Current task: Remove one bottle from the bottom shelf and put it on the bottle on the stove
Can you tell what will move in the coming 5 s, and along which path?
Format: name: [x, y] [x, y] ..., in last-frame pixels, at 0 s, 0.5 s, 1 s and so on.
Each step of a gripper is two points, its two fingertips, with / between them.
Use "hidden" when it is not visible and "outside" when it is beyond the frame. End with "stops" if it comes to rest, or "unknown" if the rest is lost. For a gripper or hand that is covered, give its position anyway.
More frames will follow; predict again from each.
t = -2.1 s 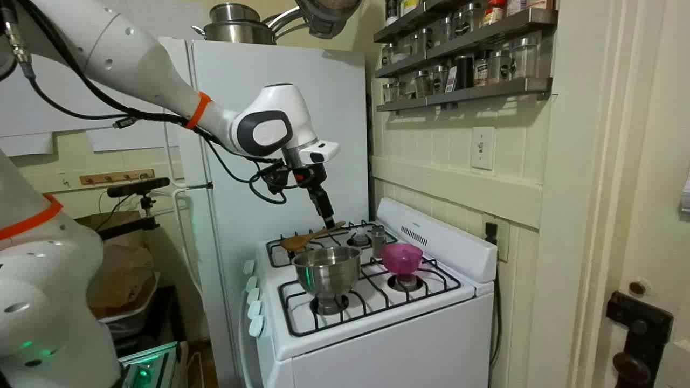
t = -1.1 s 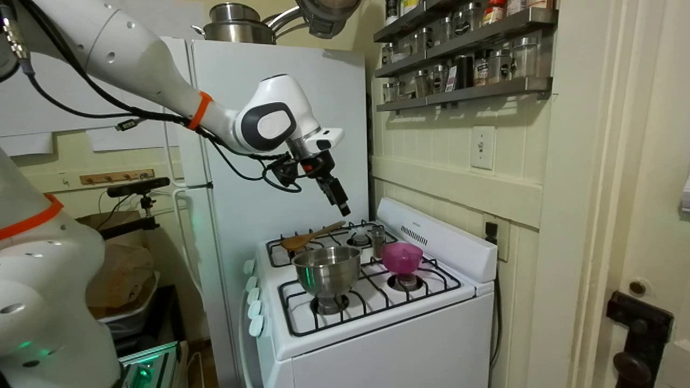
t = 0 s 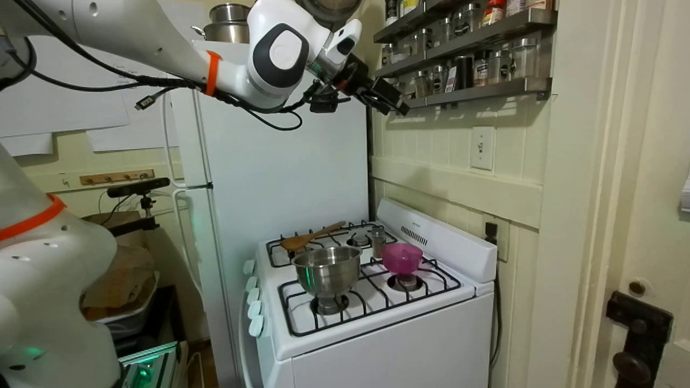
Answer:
gripper: [407, 112]/[389, 113] [453, 52]/[428, 67] [495, 38]/[462, 59] [523, 44]/[486, 65] [528, 43]/[491, 64] [531, 49]/[495, 69] [543, 51]/[508, 69] [543, 59]/[514, 73] [542, 62]/[520, 72] [540, 55]/[518, 66] [541, 49]/[520, 64]

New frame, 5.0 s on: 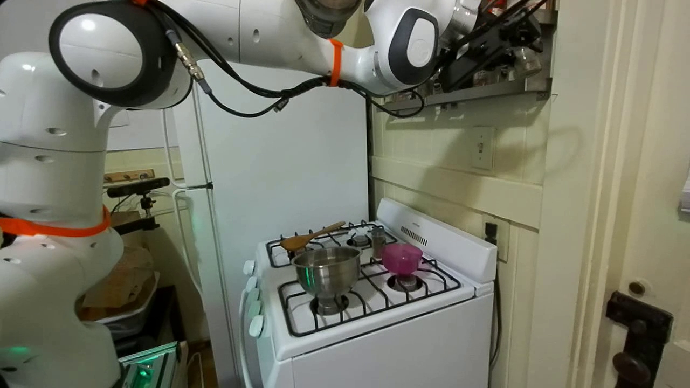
clear glass spice bottle: [523, 53] [524, 53] [488, 71] [429, 100] [396, 129] [401, 163] [396, 181] [393, 182] [389, 179] [386, 185] [385, 190]
gripper: [541, 49]/[520, 64] [544, 42]/[524, 63] [511, 67]/[491, 84] [437, 105]/[420, 110] [406, 130]/[391, 129] [415, 164]/[401, 163] [401, 193]/[390, 190] [400, 190]/[388, 187] [398, 180]/[387, 179] [392, 183]/[382, 182] [392, 184]/[382, 183]

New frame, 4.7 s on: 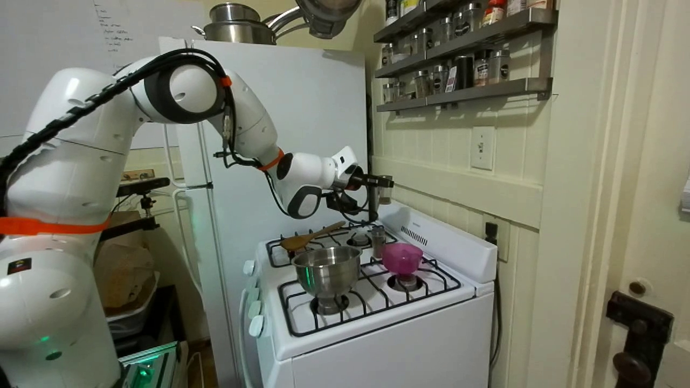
clear glass spice bottle: [385, 190] [385, 190] [385, 192] [381, 196] [378, 204] [379, 210] stops
gripper: [392, 184]/[382, 183] [392, 184]/[382, 183] [392, 186]/[382, 185] [388, 191]/[379, 189] [383, 197]/[376, 196] [386, 205]/[378, 203] [386, 210]/[378, 207] [385, 210]/[377, 208] [384, 209]/[375, 207] stops

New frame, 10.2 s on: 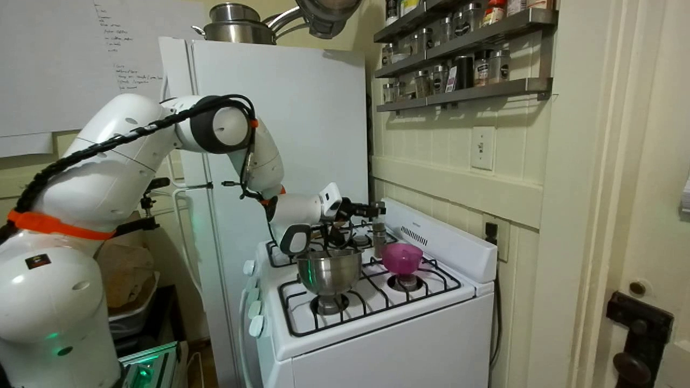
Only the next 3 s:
gripper: [384, 210]/[376, 208] [384, 211]/[375, 208] [385, 212]/[370, 207] [374, 212]/[362, 205] [351, 211]/[344, 202] [332, 211]/[326, 200] [322, 220]/[317, 207]

